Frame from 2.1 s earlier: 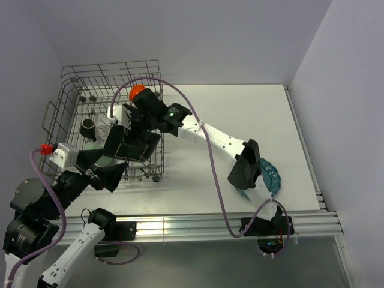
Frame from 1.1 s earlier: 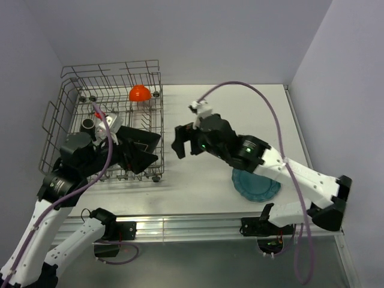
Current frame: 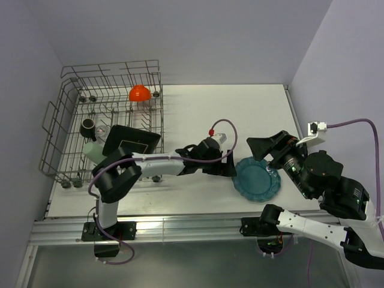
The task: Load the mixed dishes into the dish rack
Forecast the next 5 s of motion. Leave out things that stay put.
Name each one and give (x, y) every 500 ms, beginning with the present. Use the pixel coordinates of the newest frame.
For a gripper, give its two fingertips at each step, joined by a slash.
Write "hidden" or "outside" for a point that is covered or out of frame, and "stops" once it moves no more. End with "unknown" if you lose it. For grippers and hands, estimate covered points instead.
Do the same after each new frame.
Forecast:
teal scalloped plate: (256, 179) (256, 179) (259, 180) (255, 181) (238, 183) (230, 182) (227, 179) (226, 180) (226, 180) (228, 179) (226, 182)
robot's left gripper: (218, 172)/(236, 174) (226, 171)/(243, 171) (236, 172)/(248, 172) (238, 173)/(241, 174) (215, 172)/(218, 172) (209, 170)/(212, 171) (206, 169)/(209, 169) (208, 171)/(210, 171) (207, 173)/(209, 173) (212, 169)/(214, 170) (186, 148)/(206, 150)
robot's right gripper: (247, 138)/(265, 143) (255, 142)/(271, 147) (256, 142)/(272, 147) (256, 145)/(272, 150) (235, 159)/(255, 161) (211, 191)/(232, 186) (206, 200)/(227, 193) (203, 197)/(223, 190) (208, 190)/(223, 187) (216, 185)/(217, 185) (213, 189)/(215, 188)

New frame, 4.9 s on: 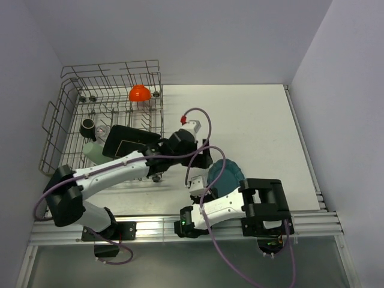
teal scalloped plate: (226, 182) hidden (219, 162) (210, 170) (203, 182) (193, 182) (188, 178) (180, 170) (160, 137) (143, 100) (125, 81)
robot's left gripper: (192, 158)/(211, 161) (162, 117)/(184, 122) (154, 91)/(177, 97) (169, 112)/(181, 117) (182, 137)/(177, 146) (186, 169)/(176, 180) (187, 175)/(180, 184) (180, 162)/(179, 171) (165, 127)/(170, 134) (150, 85)/(157, 90) (128, 72)/(137, 75)
robot's right gripper: (214, 188)/(216, 188) (204, 175)/(206, 174) (212, 159)/(214, 158) (206, 165)/(208, 164) (205, 179)/(205, 178) (197, 173)/(197, 172) (193, 166)/(193, 166) (188, 160)/(188, 158) (207, 129)/(211, 127) (213, 140)/(222, 138) (217, 144)/(229, 140)

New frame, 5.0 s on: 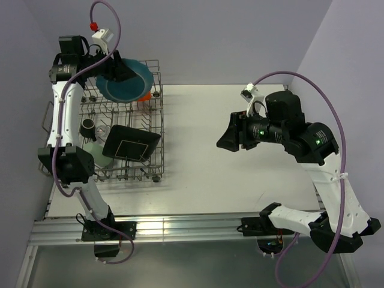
teal scalloped plate: (125, 80) (130, 88) (134, 92) (136, 93) (137, 94) (137, 99) (136, 102) stops
robot's left gripper: (128, 71)/(136, 74) (133, 80)/(141, 82) (137, 85)/(145, 87) (139, 85)/(147, 88) (138, 88)/(146, 92) (140, 94)/(149, 99) (135, 96)/(149, 102) (128, 87)/(144, 93) (113, 88)/(132, 91) (128, 89)/(143, 83) (164, 129)/(174, 126)
robot's right gripper: (217, 144)/(229, 140) (217, 141)/(230, 137) (217, 139)/(230, 135) (219, 137)/(232, 134) (220, 136)/(233, 133) (220, 135)/(233, 133) (220, 135)/(232, 133) (219, 135)/(232, 133) (219, 139)/(232, 138) (213, 145)/(225, 145) (217, 160)/(228, 161)

